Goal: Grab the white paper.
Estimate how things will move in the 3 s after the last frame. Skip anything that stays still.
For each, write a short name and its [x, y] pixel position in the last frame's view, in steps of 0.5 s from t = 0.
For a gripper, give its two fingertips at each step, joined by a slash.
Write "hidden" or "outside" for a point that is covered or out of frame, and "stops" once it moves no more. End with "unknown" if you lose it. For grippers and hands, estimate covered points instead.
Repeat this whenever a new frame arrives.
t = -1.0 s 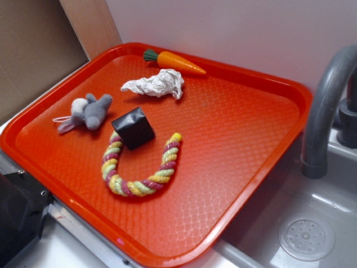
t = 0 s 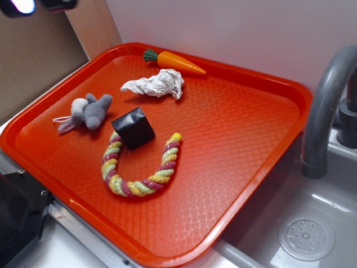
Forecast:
crumpled white paper: [156, 85] [156, 85] [156, 86] [155, 87] [152, 88] [145, 95] [135, 78]
robot's right gripper: [32, 9]/[66, 5] [98, 27]/[136, 23] [134, 53]/[170, 51] [148, 74]/[183, 74] [153, 86]/[187, 87] [154, 92]/[180, 94] [148, 76]/[163, 77]

